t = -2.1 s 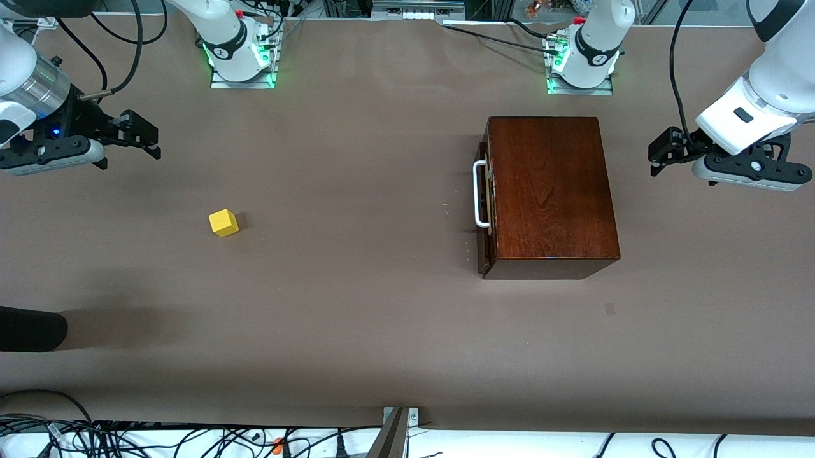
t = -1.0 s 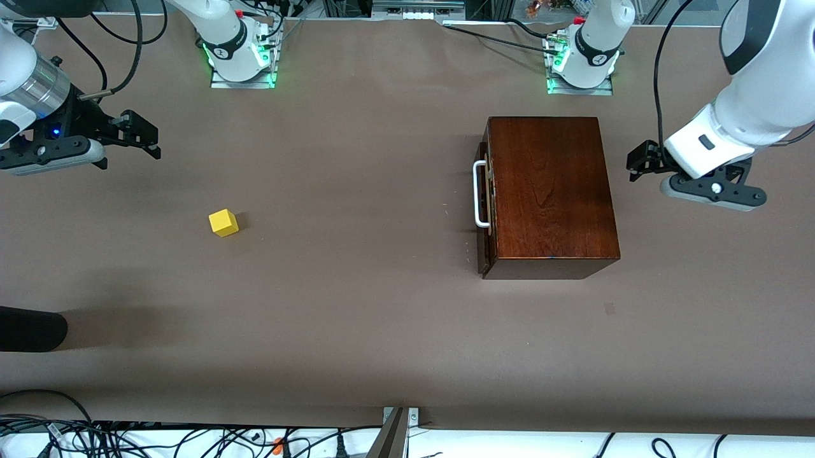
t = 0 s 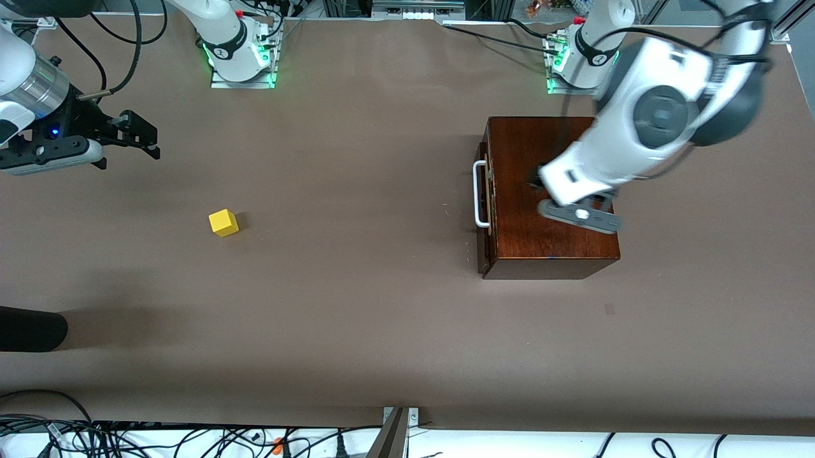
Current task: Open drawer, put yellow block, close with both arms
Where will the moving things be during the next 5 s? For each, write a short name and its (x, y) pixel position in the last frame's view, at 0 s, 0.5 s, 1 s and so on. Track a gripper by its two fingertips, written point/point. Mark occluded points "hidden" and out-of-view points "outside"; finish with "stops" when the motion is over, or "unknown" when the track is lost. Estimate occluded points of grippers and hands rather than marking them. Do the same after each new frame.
wooden drawer with white handle: (537, 196) (537, 196) (537, 196) (537, 196) (537, 196) (537, 196) (537, 196) (537, 196) (532, 196) (525, 196) (518, 196)
robot's left gripper: (534, 187)/(577, 198) (450, 185)/(491, 190) (446, 191)/(483, 196) (447, 190)/(484, 194) (450, 192)/(487, 195) (450, 192)/(486, 195) (450, 194)/(486, 196) (445, 193)/(480, 195) (445, 194)/(479, 195) (442, 196)/(476, 196) (431, 196)/(465, 197)

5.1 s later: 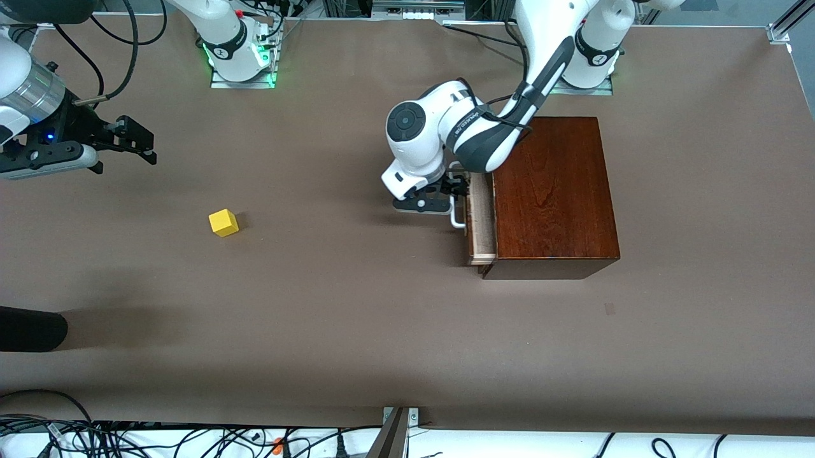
yellow block: (224, 223) (224, 223) (224, 223) (224, 223) (224, 223) (224, 223) (224, 223) (224, 223) (225, 224) (231, 233) (268, 237)
wooden drawer with white handle: (516, 196) (508, 196) (501, 196) (493, 196) stops
robot's left gripper: (421, 196)/(456, 197) (413, 197)/(447, 198) (401, 196)/(436, 198) (396, 191)/(433, 192) (433, 185)/(475, 188) (538, 195)/(588, 201) (631, 179)/(682, 189) (649, 156)/(700, 166) (651, 157)/(703, 161) (668, 163)/(720, 164) (675, 164)/(727, 164)
robot's right gripper: (104, 169)/(153, 161) (104, 169)/(153, 161) (104, 169)/(153, 161) (138, 194)/(183, 185) (163, 217)/(203, 202) (187, 229)/(222, 216) (191, 223)/(224, 211) (196, 222)/(228, 211) (208, 222)/(230, 214) (213, 228)/(231, 220) (240, 245)/(256, 229)

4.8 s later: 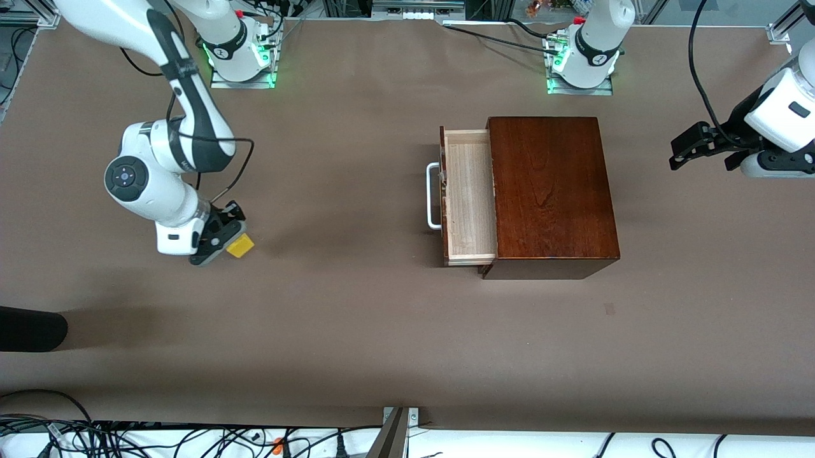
yellow block: (239, 244) (320, 225) (383, 202) (445, 179) (463, 172) (460, 179) stops
robot's left gripper: (674, 164)/(726, 164) (676, 164)/(729, 164) (675, 164)/(728, 165) (675, 164)/(727, 165) (675, 164)/(727, 165) (675, 164)/(727, 165) (675, 164)/(727, 165) (675, 165)/(727, 165) (666, 168)/(717, 169) (626, 176)/(675, 181) (528, 157)/(571, 176)
robot's right gripper: (222, 243)/(239, 229) (302, 231)/(314, 210) (413, 199)/(416, 178) (451, 186)/(452, 166) (456, 181)/(456, 161) (453, 186)/(452, 168) (453, 188)/(452, 169) (457, 190)/(457, 157) (371, 208)/(388, 168) (193, 243)/(236, 205) (121, 200)/(173, 172)

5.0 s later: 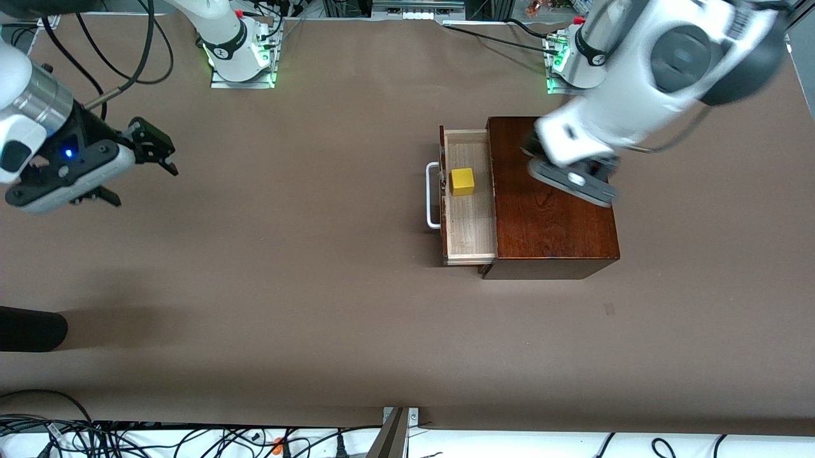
yellow block: (462, 182) (462, 182) (462, 182) (462, 182) (462, 182) (476, 182) (492, 183) hidden hidden hidden hidden
wooden drawer with white handle: (492, 196) (492, 196) (492, 196) (492, 196) (492, 196) (506, 196) (525, 196) (536, 196) stops
robot's left gripper: (534, 160)/(577, 177) (432, 143)/(461, 176) (410, 160)/(417, 196) (419, 169)/(416, 203) (423, 173)/(419, 207) (438, 172)/(436, 207) (459, 178)/(459, 214) (464, 179)/(465, 215) (469, 179)/(470, 215) (460, 169)/(461, 206) (508, 137)/(533, 175)
robot's right gripper: (122, 203)/(174, 175) (134, 179)/(182, 164) (134, 179)/(182, 171) (117, 177)/(170, 169) (116, 181)/(169, 173) (122, 182)/(174, 174) stops

